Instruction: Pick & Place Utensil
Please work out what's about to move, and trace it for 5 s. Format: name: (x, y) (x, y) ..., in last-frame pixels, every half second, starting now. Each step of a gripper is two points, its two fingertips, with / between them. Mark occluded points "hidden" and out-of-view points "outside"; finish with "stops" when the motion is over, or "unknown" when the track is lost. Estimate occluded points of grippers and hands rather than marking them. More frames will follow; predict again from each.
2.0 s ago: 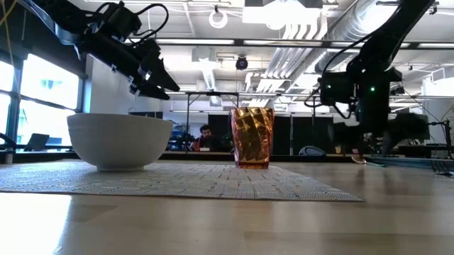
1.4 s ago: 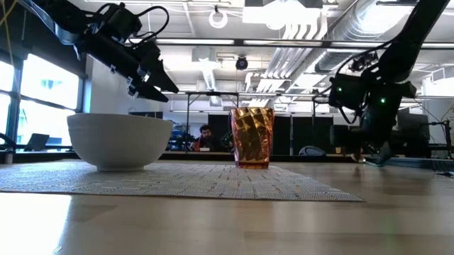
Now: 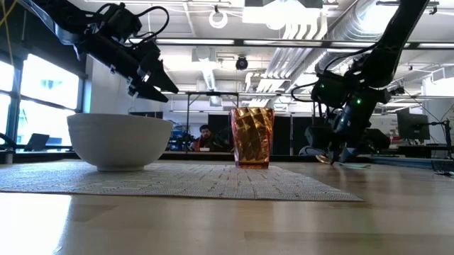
spoon with teal handle: (343, 162) (340, 162) (341, 149) (305, 96) (252, 52) (175, 76) (145, 110) (139, 111) (137, 115) (143, 121) (149, 128)
robot's left gripper: (168, 101)/(178, 92) (168, 100)/(178, 91) (167, 101)/(178, 92) (167, 83)/(170, 69) (147, 73)/(148, 60) (129, 59)/(130, 45) (128, 55)/(129, 40) stops
robot's right gripper: (332, 167)/(340, 167) (334, 168)/(336, 168) (335, 155)/(335, 155) (305, 92)/(305, 92) (239, 55)/(239, 55) (160, 77)/(160, 77) (131, 110)/(131, 110) (123, 112)/(123, 112) (117, 113)/(118, 113) (120, 117)/(124, 119) (131, 76)/(137, 79)

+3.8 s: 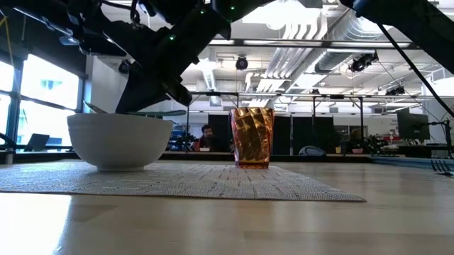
spoon with teal handle: (135, 112) (141, 119) (146, 126) (151, 131) stops
fork with blue handle: (447, 171) (447, 171) (447, 171) (447, 171) (447, 171) (447, 171) (447, 171) (434, 172) (412, 173) (398, 173) (396, 173)
robot's right gripper: (120, 109)/(121, 109) (119, 115)/(121, 116) (121, 111)/(127, 114) (200, 47)/(205, 50) (285, 33)/(290, 34) (397, 109)/(407, 108) (439, 172)/outside (441, 182)/outside (406, 171)/(412, 170) (381, 166)/(386, 166) (374, 175)/(381, 173)

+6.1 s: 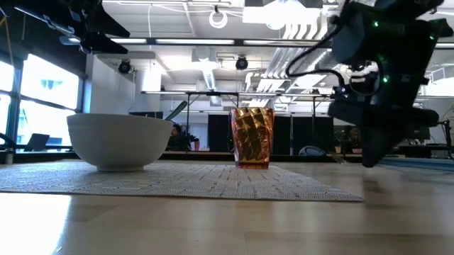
fork with blue handle: (385, 163) (326, 104) (267, 45) (168, 65) (146, 106) (144, 123) (143, 130) stops
robot's left gripper: (129, 53)/(131, 37) (129, 52)/(131, 37) (129, 53)/(131, 37) (129, 53)/(131, 37) (129, 53)/(131, 37) (129, 53)/(131, 37) (129, 53)/(131, 37) (129, 52)/(131, 37) (129, 53)/(131, 37) (133, 42)/(136, 26) (132, 44)/(135, 28)
robot's right gripper: (365, 167)/(365, 167) (328, 89)/(328, 89) (244, 44)/(244, 45) (147, 57)/(147, 57) (132, 102)/(133, 102) (121, 114)/(125, 116) (128, 73)/(135, 77) (299, 61)/(296, 66) outside outside outside

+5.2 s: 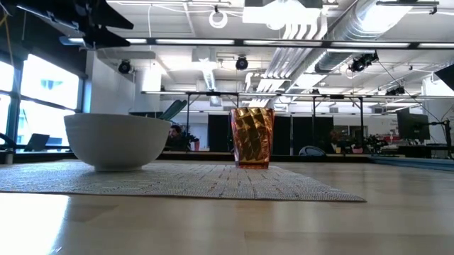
purple straw: hidden hidden (394, 69) (329, 52) (266, 42) (243, 54) (245, 81) (247, 92) (248, 117) stops
robot's left gripper: (132, 45)/(135, 29) (131, 48)/(134, 32) (131, 48)/(134, 32) (131, 48)/(133, 31) (131, 48)/(133, 31) (131, 48)/(133, 31) (131, 49)/(133, 29) (131, 48)/(134, 27) (126, 48)/(127, 25) (117, 56)/(117, 31) (123, 76)/(126, 53)
robot's right gripper: outside outside outside outside outside (238, 21)/(238, 21) (242, 59)/(242, 60) (243, 44)/(249, 50) (282, 23)/(286, 30) (294, 30)/(293, 34) (336, 54)/(336, 54)

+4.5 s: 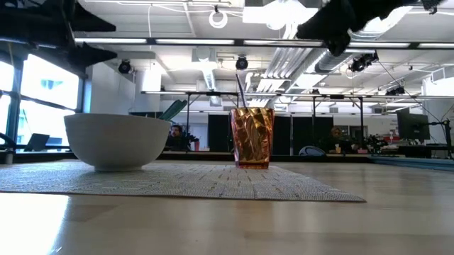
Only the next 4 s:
robot's left gripper: (117, 56)/(117, 31) (123, 76)/(126, 53) (121, 74)/(123, 55) (120, 78)/(126, 64) (123, 80)/(124, 66) stops
robot's right gripper: (294, 30)/(293, 34) (336, 54)/(336, 54) (359, 59)/(359, 59) (363, 56)/(363, 56) (358, 60)/(357, 60) stops

